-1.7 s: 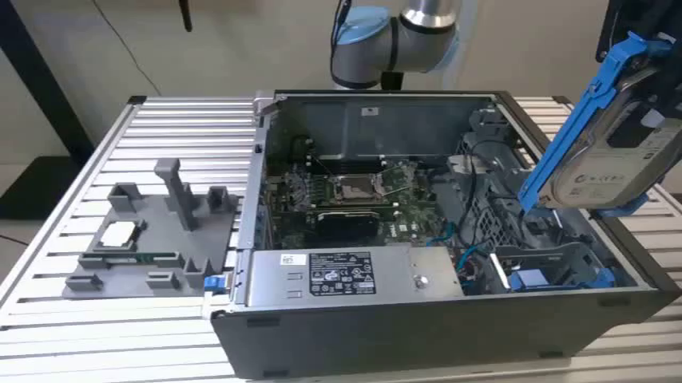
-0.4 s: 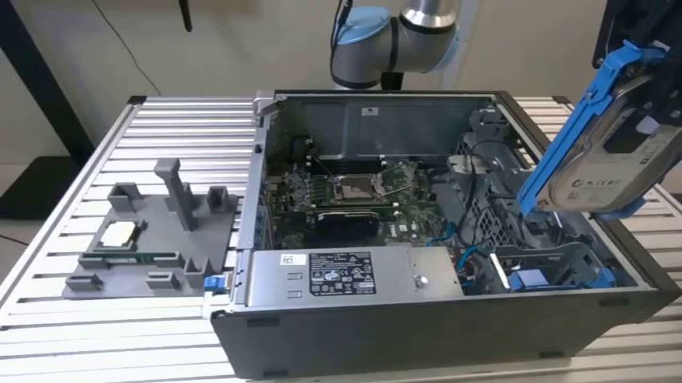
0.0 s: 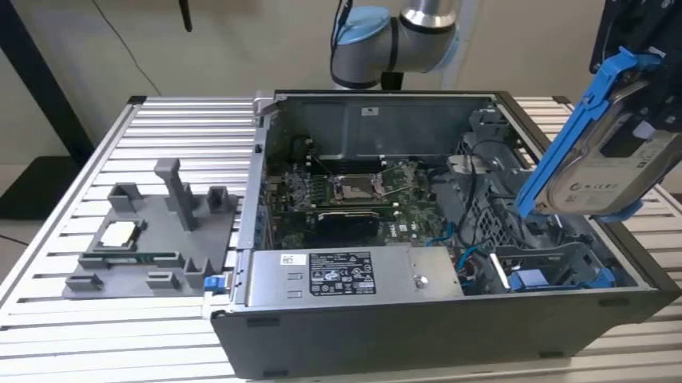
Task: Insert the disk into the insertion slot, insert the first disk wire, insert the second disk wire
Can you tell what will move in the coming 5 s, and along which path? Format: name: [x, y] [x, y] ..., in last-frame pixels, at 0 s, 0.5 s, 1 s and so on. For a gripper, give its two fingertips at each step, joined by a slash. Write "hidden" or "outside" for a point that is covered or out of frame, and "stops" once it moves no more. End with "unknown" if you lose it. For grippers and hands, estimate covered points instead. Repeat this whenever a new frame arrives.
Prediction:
hard disk in blue caddy: [611, 147] [607, 151] [604, 155] [601, 159] [598, 163] [594, 167] [591, 171] [590, 172] [589, 174] stops
gripper: [595, 136]/[612, 153] [592, 141]/[609, 158] [589, 146]/[606, 163] [586, 150]/[603, 167] [583, 155]/[600, 172] [581, 159]/[597, 176] [579, 162]/[594, 179] [577, 166]/[592, 183] stops

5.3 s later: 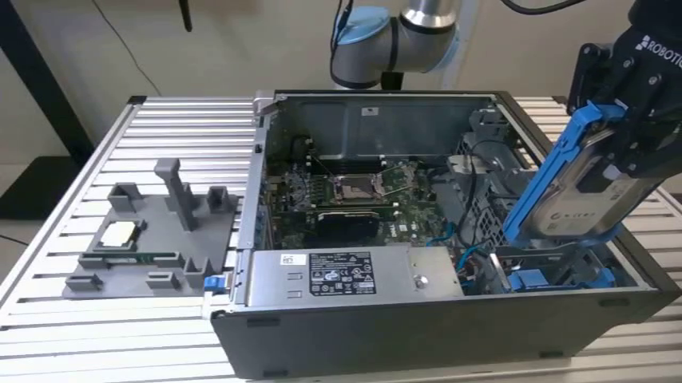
hard disk in blue caddy: [585, 180] [583, 182] [581, 185] [579, 188] [578, 190] [575, 193] [573, 196] [570, 200] [571, 203] [572, 207] [569, 212]
gripper: [573, 171]/[588, 188] [571, 174]/[586, 191] [570, 176]/[584, 193] [568, 178]/[583, 195] [567, 180]/[581, 197] [565, 183]/[579, 200] [563, 186]/[577, 203] [561, 190]/[574, 207] [563, 193]/[576, 210] [563, 197]/[576, 214] [561, 201]/[574, 218]

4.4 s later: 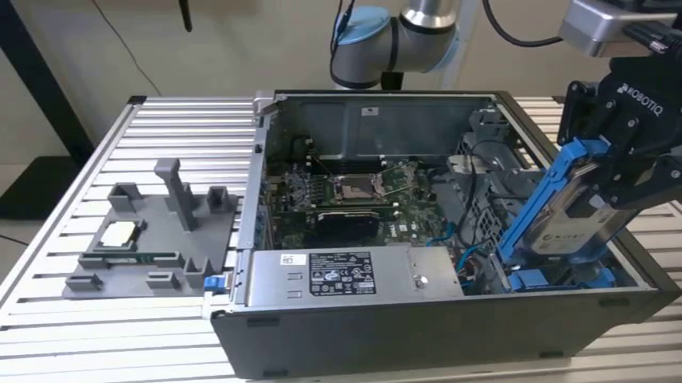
hard disk in blue caddy: [572, 206] [570, 211] [567, 216] [564, 220] [560, 229] [557, 236] [555, 241] [555, 242] [556, 242] [556, 244] [548, 262]
gripper: [563, 196]/[577, 214] [561, 200]/[574, 217] [559, 204]/[573, 222] [555, 210]/[568, 228] [554, 213]/[566, 230] [553, 213]/[566, 230] [552, 210]/[568, 233] [552, 210]/[568, 234] [551, 210]/[568, 234] [550, 207]/[571, 236] [545, 202]/[564, 232]

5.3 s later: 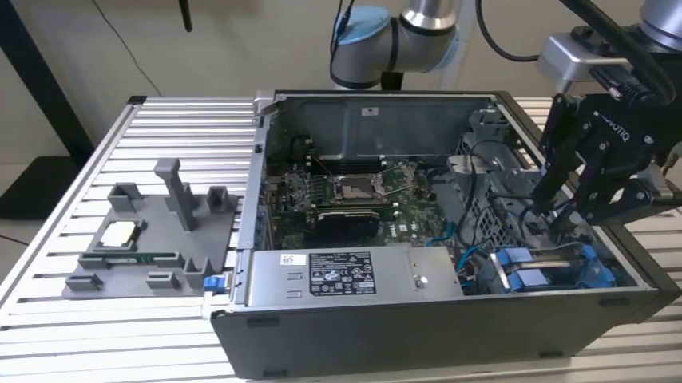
gripper: [542, 198]/[560, 228] [541, 197]/[559, 226] [540, 194]/[558, 223] [538, 192]/[555, 220] [535, 192]/[551, 218] [539, 201]/[546, 212] [540, 203]/[545, 210] [541, 203]/[545, 210] [541, 204]/[545, 210] [543, 204]/[547, 211] [546, 207]/[550, 213]

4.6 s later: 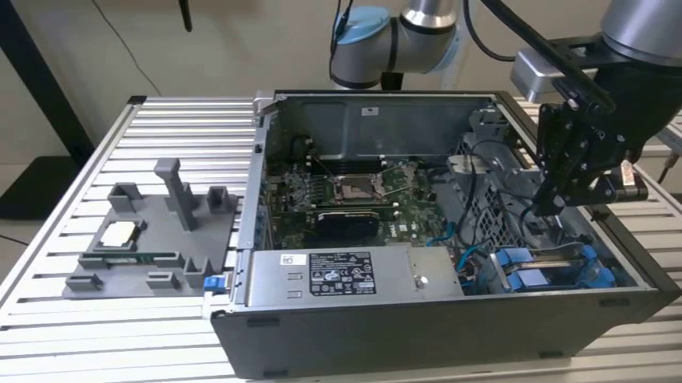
black disk wire: [518, 197] [519, 197] [519, 197] [520, 197] [521, 196] [522, 196] [523, 196] [524, 196] [527, 195] stops
gripper: [544, 204]/[548, 211] [546, 207]/[550, 214] [547, 209]/[551, 216] [547, 210]/[551, 217] [547, 211]/[551, 218] [548, 212]/[553, 219] [551, 215]/[555, 221] [556, 219]/[560, 225] [558, 222]/[562, 229] [561, 226]/[565, 233] [565, 230]/[569, 237]

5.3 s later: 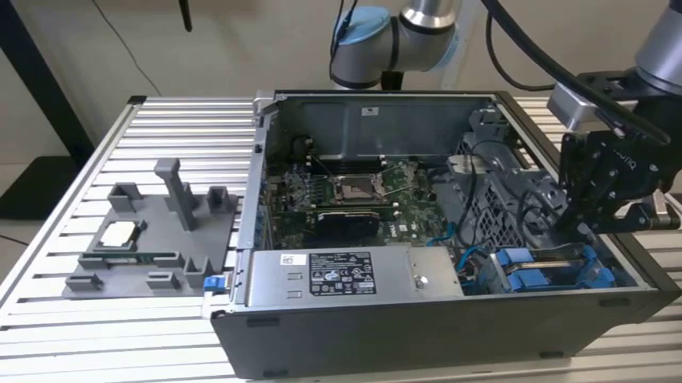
gripper: [565, 232]/[570, 239] [562, 235]/[567, 242] [563, 237]/[567, 243] [564, 239]/[569, 246] [564, 241]/[569, 248] [563, 242]/[568, 248] [562, 242]/[567, 249] stops

